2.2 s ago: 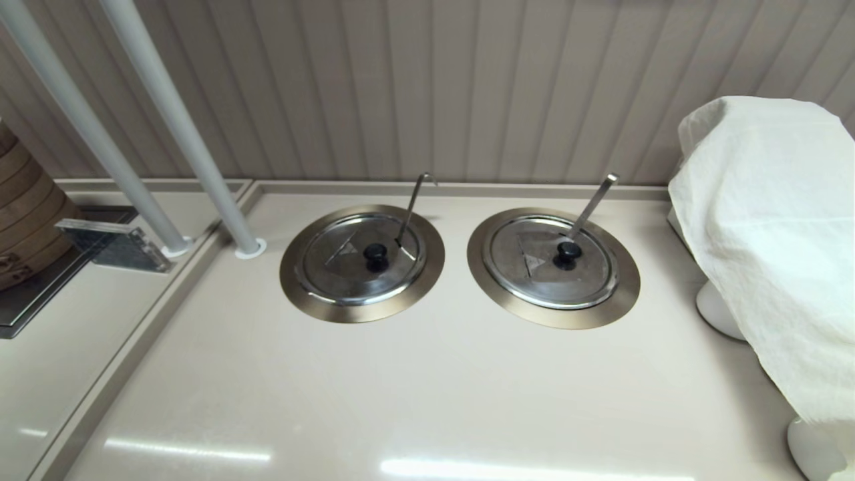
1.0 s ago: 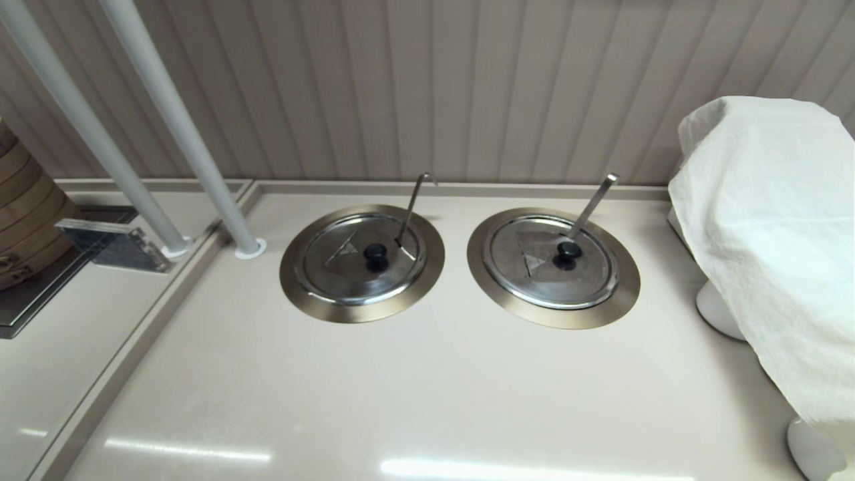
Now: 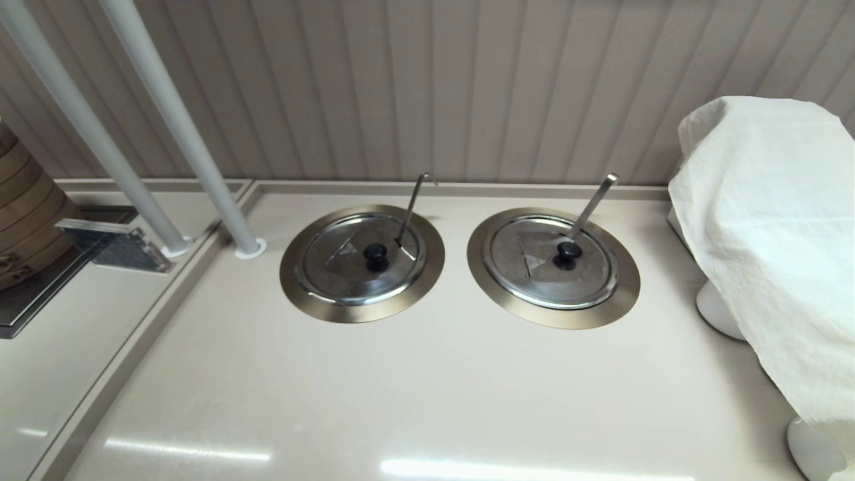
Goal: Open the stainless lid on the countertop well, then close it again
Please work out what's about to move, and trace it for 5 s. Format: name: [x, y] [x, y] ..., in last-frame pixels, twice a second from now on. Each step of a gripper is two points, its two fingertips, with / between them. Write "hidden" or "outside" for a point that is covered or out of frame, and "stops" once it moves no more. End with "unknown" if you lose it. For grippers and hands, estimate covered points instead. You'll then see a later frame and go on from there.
robot's left gripper: outside outside outside outside [62, 185]/[65, 185] [245, 189]/[247, 189] [269, 189]/[287, 187] [288, 185]/[329, 182] [330, 202]/[379, 202] [339, 220]/[387, 221] [342, 237]/[390, 239]

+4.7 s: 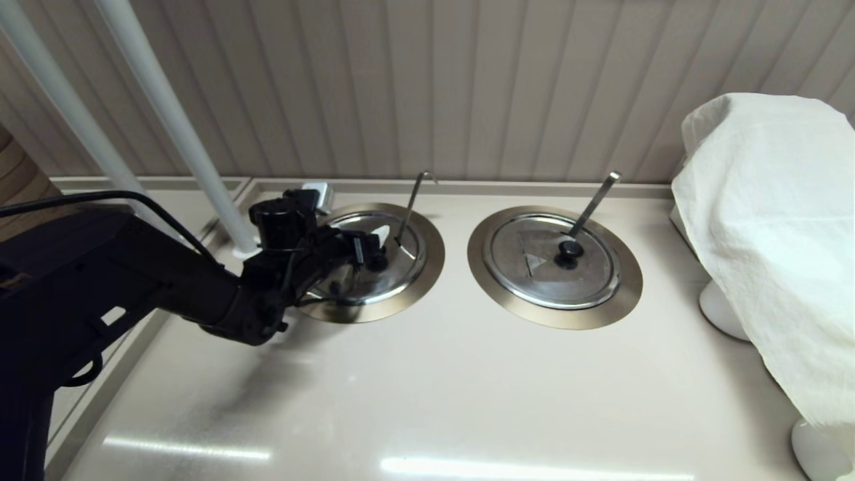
robot's left gripper: [340, 227]/[389, 228] [341, 237]/[390, 238] [340, 228]/[390, 229] [346, 242]/[393, 249] [345, 244]/[392, 250] [346, 247]/[393, 256] [345, 245]/[392, 254] [340, 242]/[387, 250] [337, 237]/[385, 246] [335, 232]/[383, 240] [324, 219]/[373, 224]

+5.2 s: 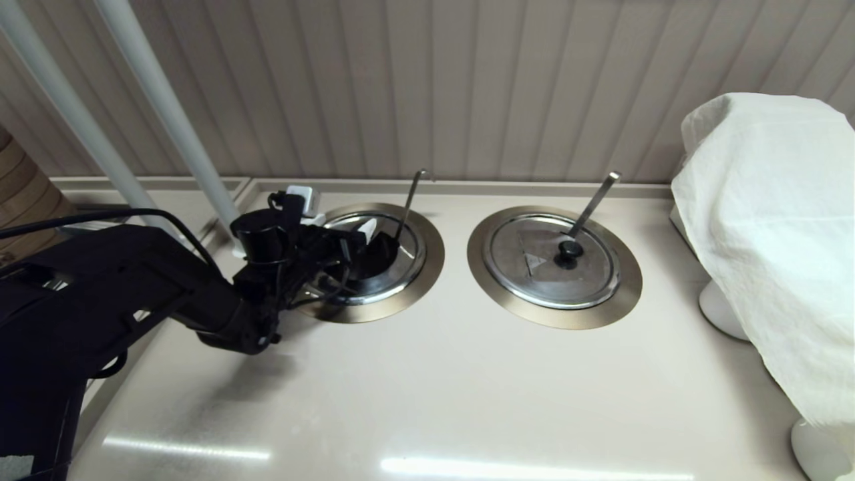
hinged stainless lid with black knob: [353, 240] [347, 239] [342, 238] [336, 237] [329, 237] [321, 237] stops
robot's left gripper: [322, 216]/[371, 220] [314, 211]/[364, 215] [305, 206]/[355, 209] [296, 203]/[346, 205] [285, 199]/[336, 200] [261, 185]/[313, 185] [248, 148]/[305, 146] [326, 192]/[379, 195] [370, 217]/[420, 228] [385, 212]/[432, 221] [385, 210]/[431, 217]

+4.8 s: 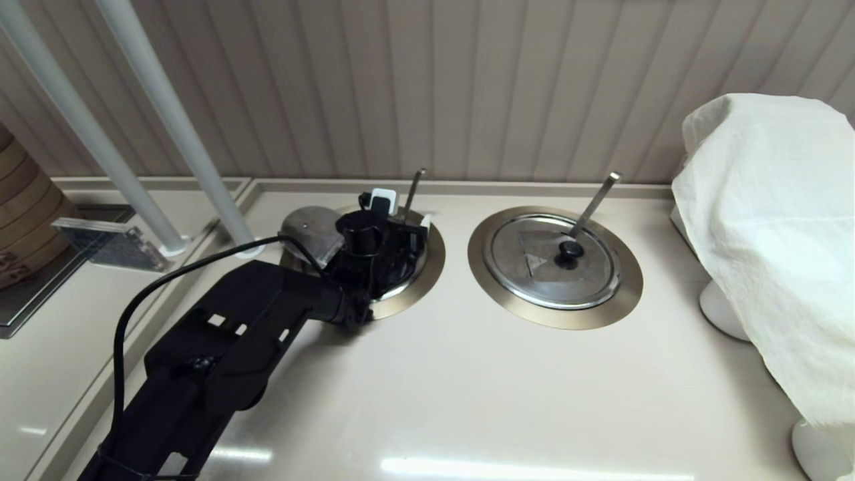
steel ladle with hooked handle: [403, 218] [403, 218] [396, 213] [389, 209] [376, 196] [359, 190] [361, 199] [367, 202] [360, 199] [356, 206] [354, 208]
robot's left gripper: [385, 211]/[432, 219] [393, 210]/[421, 214] [403, 210]/[406, 210] [399, 205]/[401, 205] [387, 188]/[390, 188] [372, 183]/[375, 183] [374, 199]/[378, 200] [390, 190]/[393, 191] [369, 191]/[372, 191] [384, 204]/[387, 204] [388, 189]/[392, 189]

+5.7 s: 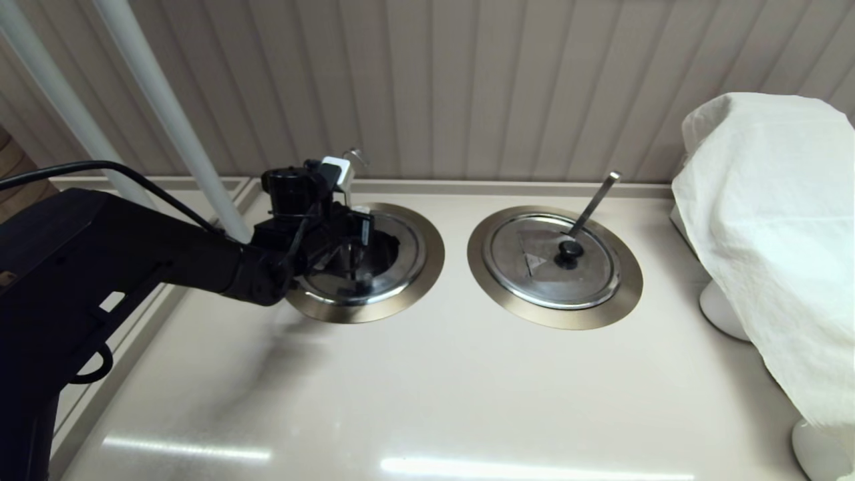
steel ladle with hooked handle: [351, 210] [374, 207] [374, 201] [380, 205] [381, 206] [380, 204] [388, 206] [399, 211] [400, 214] [407, 222] [407, 222]
robot's left gripper: [364, 208]/[367, 209] [390, 206]/[393, 207] [393, 198]/[396, 198] [394, 203]/[397, 203] [394, 202]/[397, 203] [392, 200]/[395, 200] [392, 200]/[395, 200] [378, 200]/[409, 204] [363, 204]/[407, 211] [367, 229]/[413, 249] [293, 172]/[343, 173]

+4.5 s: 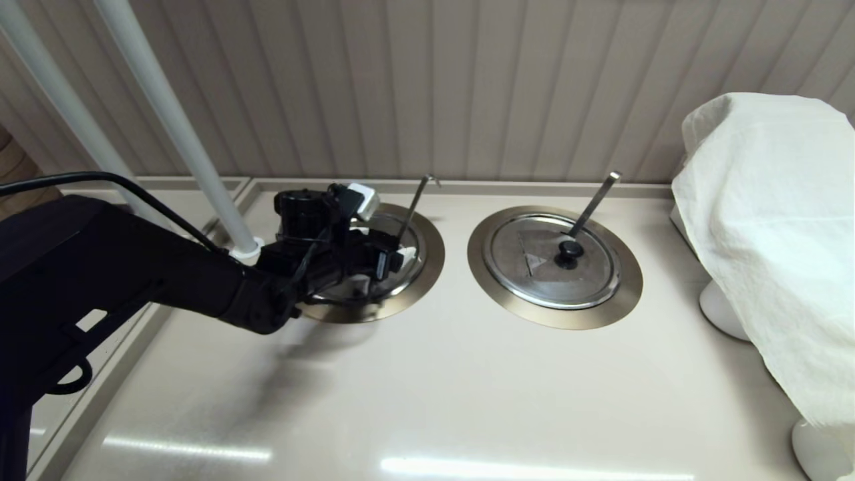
hinged stainless lid with black knob: [315, 237] [315, 237] [315, 237] [315, 237] [317, 237] [320, 237] [324, 237] [330, 237] [357, 247] [366, 250] [366, 250]
robot's left gripper: [368, 229]/[414, 248] [298, 176]/[349, 180] [248, 184]/[294, 168] [258, 214]/[301, 199] [268, 226]/[310, 212] [288, 232]/[330, 219] [298, 232]/[340, 219] [303, 221]/[347, 209] [344, 216]/[395, 207] [353, 213]/[406, 214] [330, 192]/[369, 195]

